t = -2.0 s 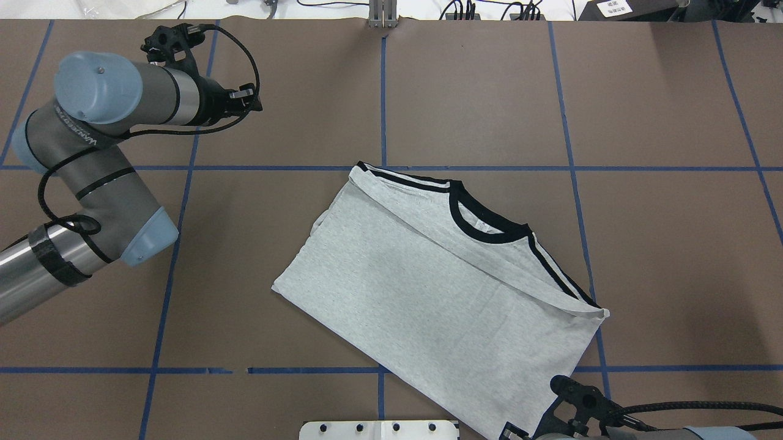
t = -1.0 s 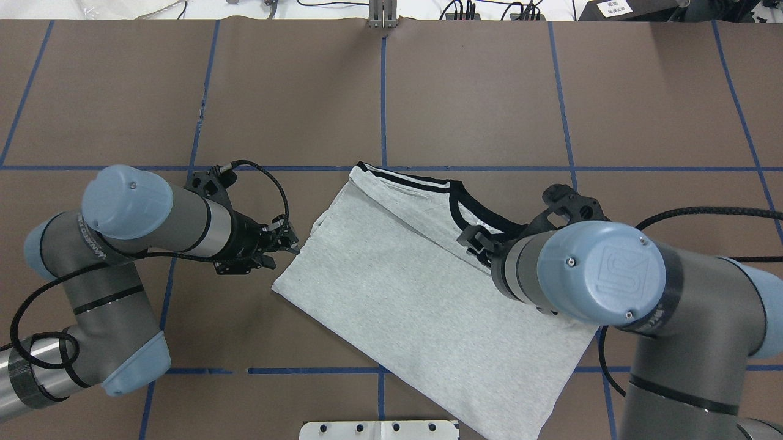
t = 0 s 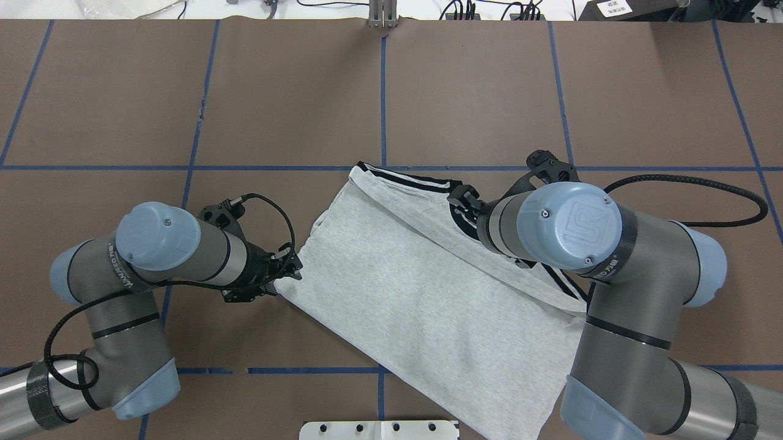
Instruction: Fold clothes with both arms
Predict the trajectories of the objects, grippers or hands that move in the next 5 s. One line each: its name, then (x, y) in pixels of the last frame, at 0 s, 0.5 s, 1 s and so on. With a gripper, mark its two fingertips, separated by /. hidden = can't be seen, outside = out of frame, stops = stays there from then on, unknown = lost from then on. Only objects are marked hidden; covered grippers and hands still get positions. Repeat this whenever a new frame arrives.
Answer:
grey T-shirt with black trim: (442, 301) (442, 301) (441, 300) (425, 285) (392, 256) (360, 227) (349, 217) stops
robot's left gripper: (277, 290)/(300, 276) (275, 301)/(297, 286) (281, 297)/(286, 293) (272, 280)/(273, 279) (257, 201)/(258, 201) (258, 116)/(258, 116) (274, 85)/(275, 84) (253, 92)/(274, 81) (237, 104)/(258, 93) (242, 114)/(263, 103) (246, 120)/(268, 109)
robot's right gripper: (460, 209)/(499, 245) (460, 206)/(497, 241) (461, 205)/(499, 240) (463, 201)/(501, 237) (464, 202)/(501, 237) (462, 201)/(498, 236) (452, 200)/(487, 234) (437, 207)/(479, 230) (423, 249)/(472, 249) (410, 270)/(458, 259) (402, 288)/(449, 267)

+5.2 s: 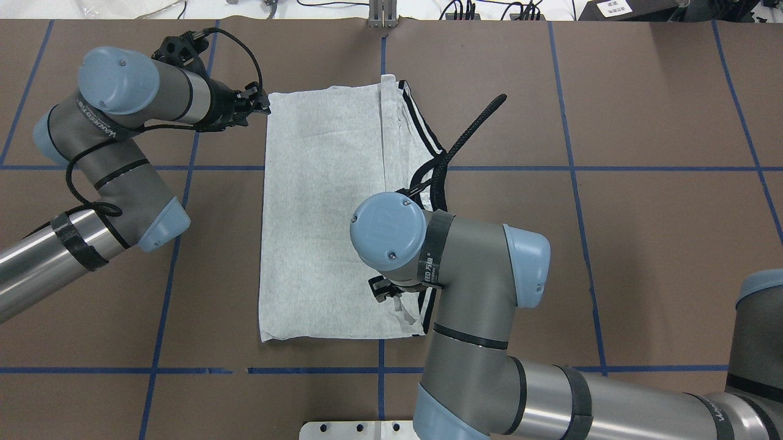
robot's right gripper: (400, 291)/(445, 269) (397, 293)/(440, 271) (391, 294)/(434, 271) (393, 299)/(436, 277) (396, 303)/(438, 281) (403, 305)/(445, 284) (448, 303)/(489, 280) (472, 299)/(514, 274) (427, 282)/(469, 258) (395, 278)/(437, 257) (396, 289)/(437, 268)

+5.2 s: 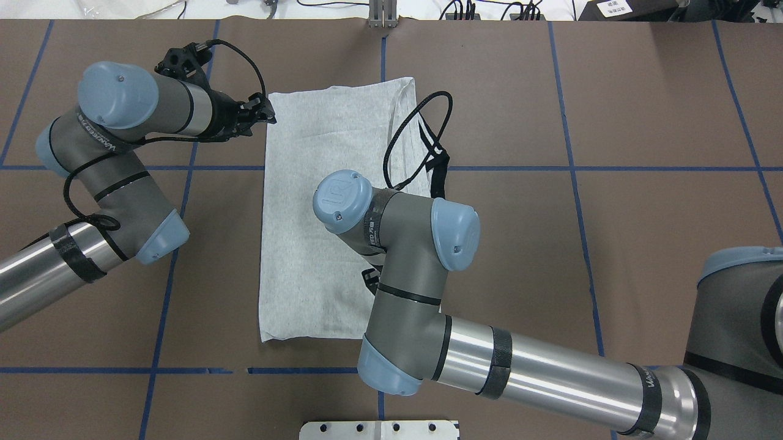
robot's right gripper: (400, 291)/(440, 269) (413, 291)/(453, 269) (457, 282)/(498, 259) (434, 247)/(475, 226) (401, 196)/(441, 179) (408, 168)/(447, 153) (417, 139)/(459, 128) (397, 171)/(443, 178) (383, 216)/(424, 239) (390, 263)/(429, 292) (399, 287)/(436, 317)

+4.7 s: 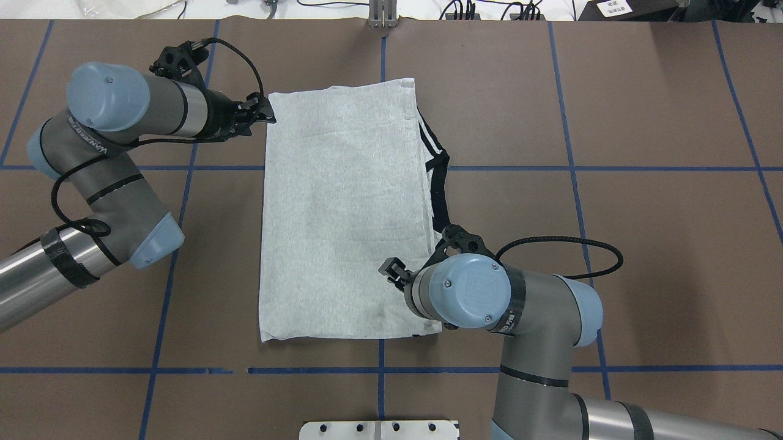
robot's left gripper: (251, 130)/(274, 119) (252, 130)/(274, 118) (248, 132)/(271, 120) (247, 132)/(270, 120) (248, 131)/(271, 120) (248, 131)/(271, 120) (247, 132)/(270, 120) (245, 135)/(268, 122) (259, 195)/(285, 174) (275, 284)/(303, 260) (262, 330)/(299, 298)
robot's right gripper: (393, 279)/(431, 309) (404, 291)/(440, 321) (405, 295)/(441, 325) (404, 297)/(439, 326) (407, 302)/(431, 322) (411, 310)/(413, 311) (404, 302)/(406, 303) (407, 293)/(409, 295) (419, 301)/(421, 303) (422, 306)/(424, 308) (422, 307)/(424, 309)

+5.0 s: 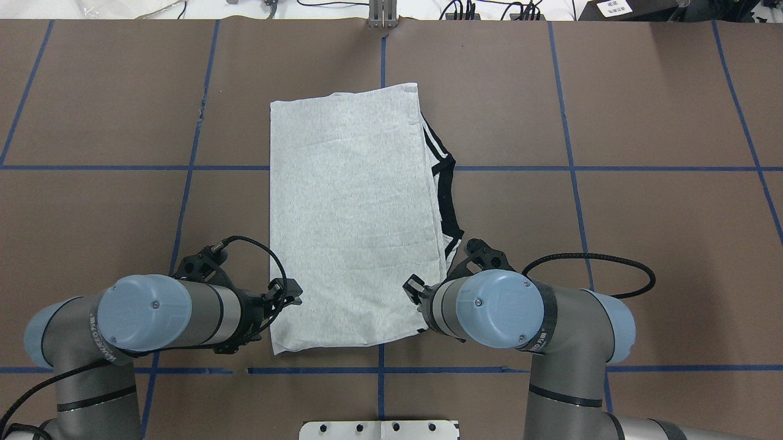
grey T-shirt with black trim: (357, 219) (357, 219) (357, 219) (360, 219) (365, 221) (369, 222) (369, 190) (365, 184) (365, 178) stops
robot's left gripper: (262, 331)/(299, 299) (263, 354)/(298, 321) (270, 357)/(294, 335) (279, 346)/(280, 345) (292, 352)/(293, 351) (297, 282)/(298, 281) (281, 202)/(282, 201) (274, 171)/(275, 170) (281, 147)/(282, 146) (276, 135)/(277, 134) (262, 115)/(268, 110)
robot's right gripper: (422, 307)/(424, 309) (422, 308)/(424, 310) (422, 308)/(424, 310) (422, 307)/(424, 309) (435, 325)/(438, 327) (437, 290)/(439, 292) (431, 190)/(433, 193) (409, 140)/(410, 142) (409, 126)/(411, 128) (406, 122)/(408, 125) (413, 101)/(425, 120)

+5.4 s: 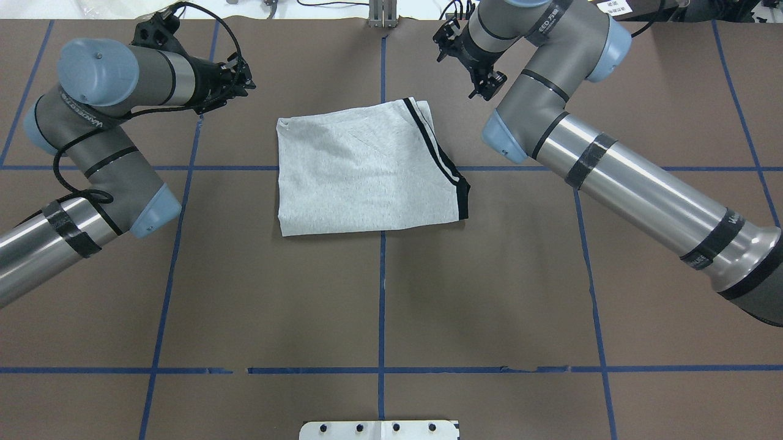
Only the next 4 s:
robot's left gripper: (247, 92)/(253, 85) (201, 92)/(214, 87) (72, 87)/(86, 91) outside outside outside outside outside outside
robot's right gripper: (442, 61)/(471, 94) (517, 61)/(554, 83) (660, 78)/(703, 85) (754, 138)/outside outside outside outside outside outside

